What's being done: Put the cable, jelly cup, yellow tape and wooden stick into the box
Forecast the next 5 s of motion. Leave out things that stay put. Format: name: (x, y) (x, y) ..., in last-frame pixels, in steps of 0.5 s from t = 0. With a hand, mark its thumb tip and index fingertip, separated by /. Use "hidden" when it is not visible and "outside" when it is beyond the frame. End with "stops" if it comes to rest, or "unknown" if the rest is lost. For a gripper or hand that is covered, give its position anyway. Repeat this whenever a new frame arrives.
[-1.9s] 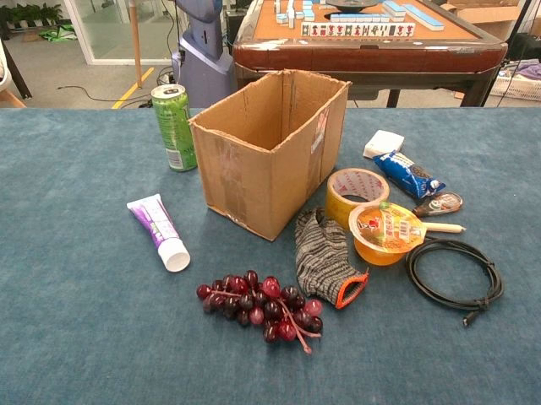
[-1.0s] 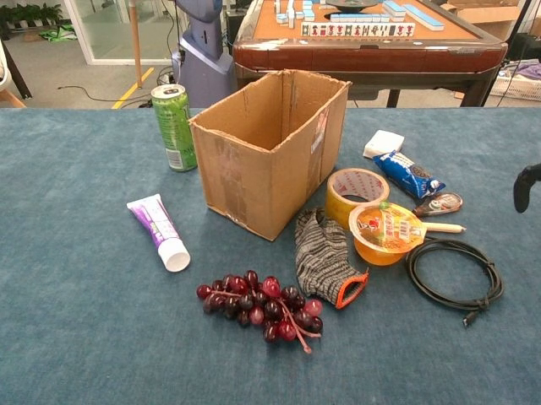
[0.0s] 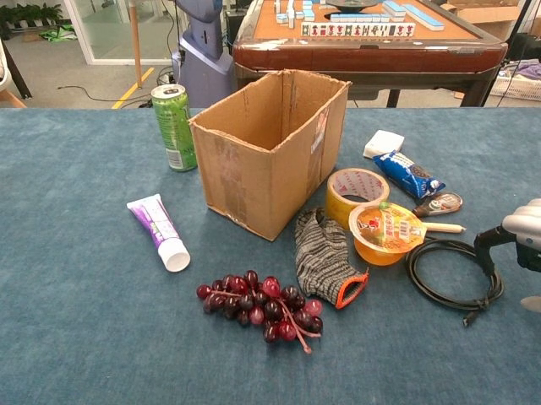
coiled black cable: (454, 277) (454, 277) (457, 279) (456, 270) (460, 231) (445, 146) (396, 35) (345, 8) (301, 124) hidden hidden
five-fingered robot hand: (522, 302)/(490, 273) (506, 303)/(483, 282) (500, 302)/(491, 292) (496, 292)/(489, 283) (490, 237)/(483, 228) (475, 142)/(469, 130) (437, 16)/(431, 3) (382, 0)/(374, 0) (336, 67)/(309, 11) (365, 86)/(332, 21) (446, 171)/(387, 116)

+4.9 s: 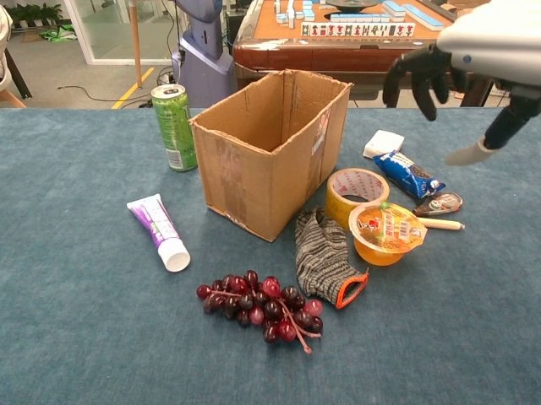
orange jelly cup: (386, 233) (386, 233) (386, 233) (386, 233) (386, 233) (386, 233) (392, 233) (392, 226) (389, 182) (360, 95) (317, 67)
five-fingered robot hand: (446, 161)/(390, 106) (445, 212)/(375, 157) (434, 241)/(358, 191) (420, 253)/(342, 208) (409, 259)/(333, 216) (408, 259)/(333, 216) (416, 259)/(346, 217) (418, 254)/(355, 216) (414, 217)/(350, 169) (380, 137)/(322, 80) (331, 106)/(285, 48)

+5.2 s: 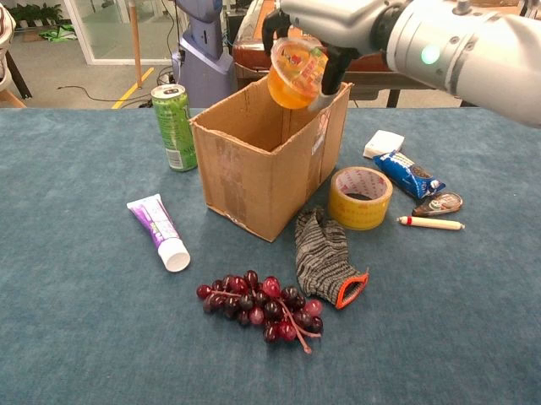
orange jelly cup: (299, 73) (286, 148) (290, 149) stops
yellow tape roll: (360, 197) (360, 197) (360, 197) (360, 197) (360, 197) (360, 197) (358, 196) (358, 189) (343, 170) (312, 118) (291, 80)
five-fingered robot hand: (309, 109)/(268, 53) (300, 110)/(231, 43) (400, 117)/(360, 68) (417, 159)/(396, 128) (405, 192)/(387, 168) (394, 204)/(380, 187) (385, 205)/(372, 195) (382, 190)/(369, 181) (375, 160)/(357, 152) (356, 102)/(332, 92) (334, 58)/(309, 39)

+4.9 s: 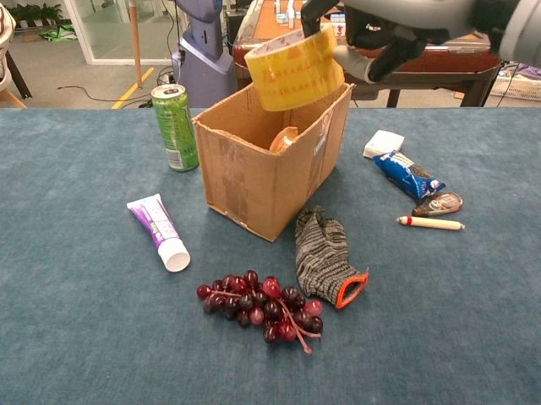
yellow tape roll: (294, 68) (276, 128) (265, 164) hidden hidden hidden hidden hidden hidden hidden hidden
wooden stick: (431, 223) (431, 223) (431, 223) (431, 223) (431, 223) (431, 223) (431, 223) (431, 223) (431, 223) (434, 228) (435, 234)
five-fingered robot hand: (336, 52)/(313, 40) (326, 80)/(292, 35) (349, 105)/(310, 41) (464, 149)/(441, 114) (485, 151)/(466, 173) (478, 176)/(460, 194) (455, 188)/(440, 205) (431, 192)/(416, 208) (419, 198)/(406, 215) (421, 207)/(408, 228) (439, 210)/(423, 224)

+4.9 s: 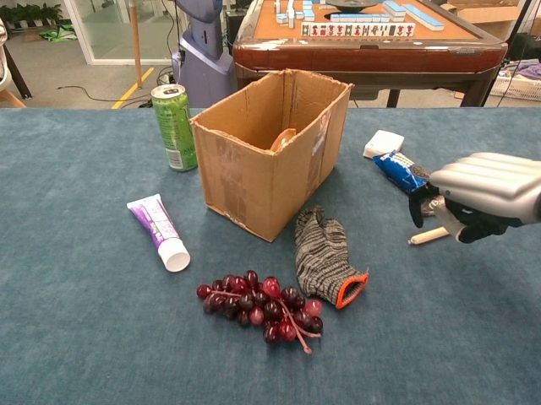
wooden stick: (435, 234) (435, 234) (435, 234) (435, 234) (436, 234) (436, 236) (419, 199) (376, 78) (320, 79) (286, 136) (286, 143)
five-fingered robot hand: (434, 203)/(419, 227) (458, 238)/(436, 214) (456, 238)/(439, 219) (451, 239)/(439, 223) (444, 241)/(435, 229) (441, 241)/(434, 231) (425, 203)/(418, 194) (383, 84)/(375, 72) (326, 85)/(320, 73) (302, 111)/(273, 51) (388, 84)/(385, 45)

